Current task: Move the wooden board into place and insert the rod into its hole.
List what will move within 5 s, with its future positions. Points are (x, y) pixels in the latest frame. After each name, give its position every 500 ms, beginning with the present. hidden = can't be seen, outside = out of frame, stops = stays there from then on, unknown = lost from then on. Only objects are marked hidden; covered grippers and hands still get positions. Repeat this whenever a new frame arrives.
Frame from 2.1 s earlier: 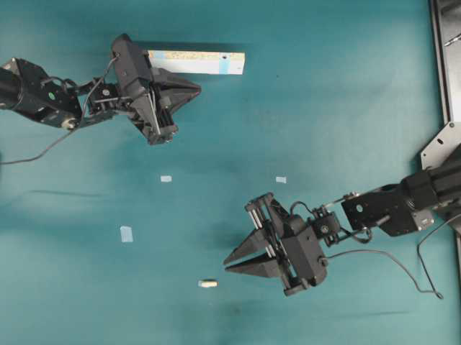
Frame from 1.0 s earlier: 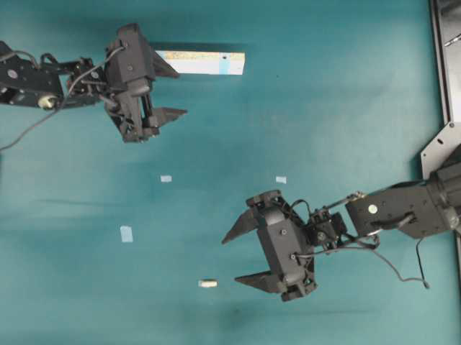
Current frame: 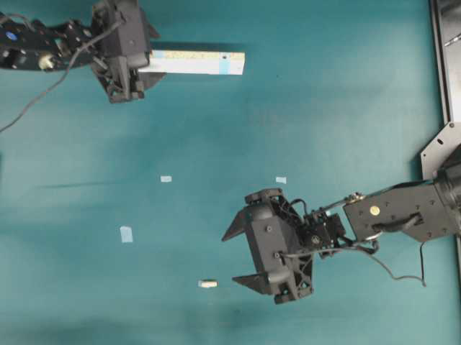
white wooden board: (181, 62) (181, 62) (181, 58) (181, 53) (187, 59) (202, 75) hidden hidden (303, 158) (304, 171) (304, 173)
robot's left gripper: (155, 53) (161, 51) (163, 54) (162, 54) (164, 57) (179, 70) (209, 130) (253, 161) (277, 161) (288, 173) (287, 173)
robot's right gripper: (238, 260) (238, 260) (238, 259) (238, 259) (238, 249) (240, 228) stops

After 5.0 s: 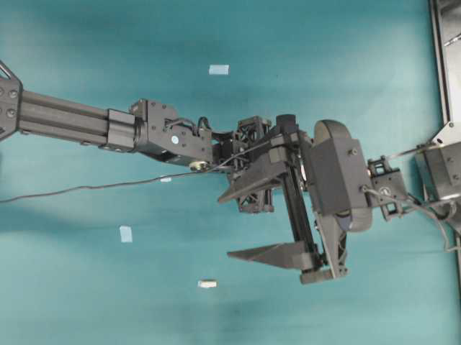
robot's left gripper: (287, 173) (284, 179) (268, 176) (232, 167) (239, 168) (240, 167) (247, 166) stops
robot's right gripper: (243, 226) (242, 226) (243, 232) (239, 244) (224, 266) (205, 291) (206, 286) (198, 285) (201, 283) (204, 284) (204, 289)

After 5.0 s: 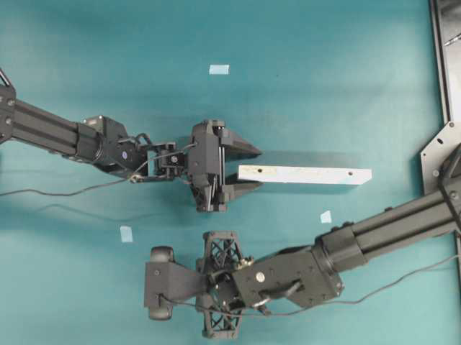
short wooden rod: hidden hidden hidden (195, 270) (242, 234) (280, 183) (276, 170) (258, 170) (253, 172) stops
robot's left gripper: (250, 164) (250, 164) (250, 165) (250, 165) (251, 167) (259, 172) (259, 176) stops
robot's right gripper: (204, 290) (204, 292) (197, 296) (203, 273) (249, 241) (294, 179) (299, 150) (272, 165) (267, 169) (266, 164) (266, 171)

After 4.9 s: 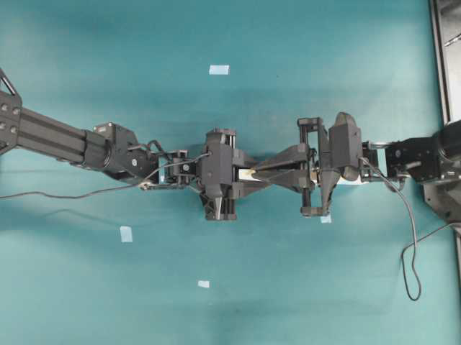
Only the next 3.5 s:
robot's right gripper: (266, 171) (274, 171) (276, 171) (276, 172) (279, 173) (280, 173) (295, 162) (303, 164)

